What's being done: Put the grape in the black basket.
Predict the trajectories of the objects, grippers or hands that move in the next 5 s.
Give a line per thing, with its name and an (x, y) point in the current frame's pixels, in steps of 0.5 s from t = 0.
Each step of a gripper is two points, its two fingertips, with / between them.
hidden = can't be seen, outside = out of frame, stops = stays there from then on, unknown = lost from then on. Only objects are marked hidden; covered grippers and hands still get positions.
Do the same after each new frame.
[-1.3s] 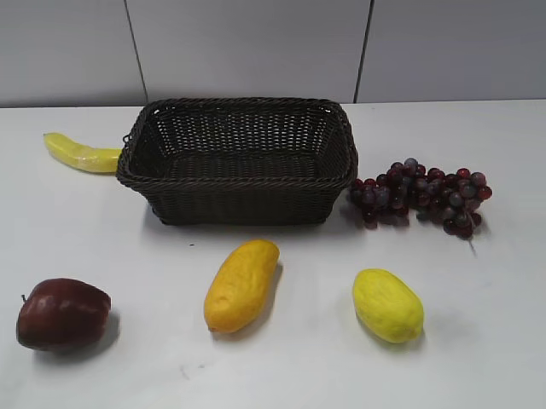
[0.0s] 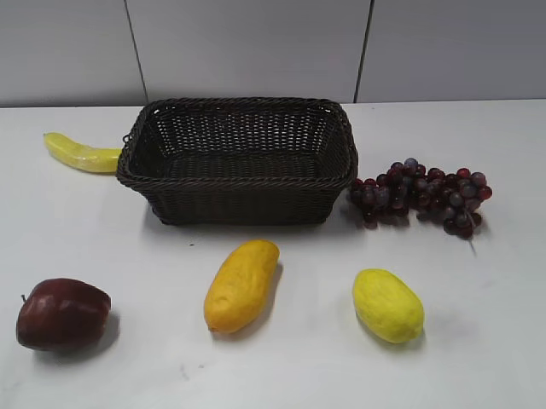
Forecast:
bunch of dark red grapes: (421, 195) (421, 195) (421, 195) (421, 195) (422, 195) (421, 193) (421, 192) (421, 192) (419, 191) (412, 189) (417, 164)
robot's right gripper: outside outside (507, 160)/outside (474, 174)/(523, 176) (462, 199)/(502, 199) (487, 198)/(487, 198) (538, 83)/(538, 83) (483, 134)/(535, 134) (452, 203)/(496, 202) (458, 198)/(471, 198) (472, 136)/(482, 135)

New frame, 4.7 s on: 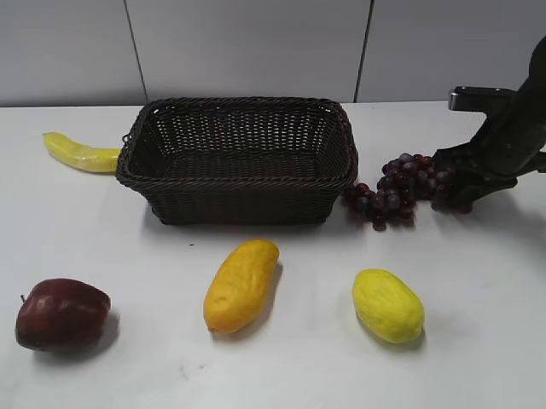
bunch of dark red grapes: (409, 188) (417, 148) (299, 68) (238, 103) (264, 157) (281, 160) stops
robot's right gripper: (460, 194)/(471, 194) (465, 91)/(476, 89) outside (264, 58)/(273, 56) (248, 159)/(287, 144) (314, 65)/(357, 56) (445, 81)/(491, 78) (511, 158)/outside outside outside outside

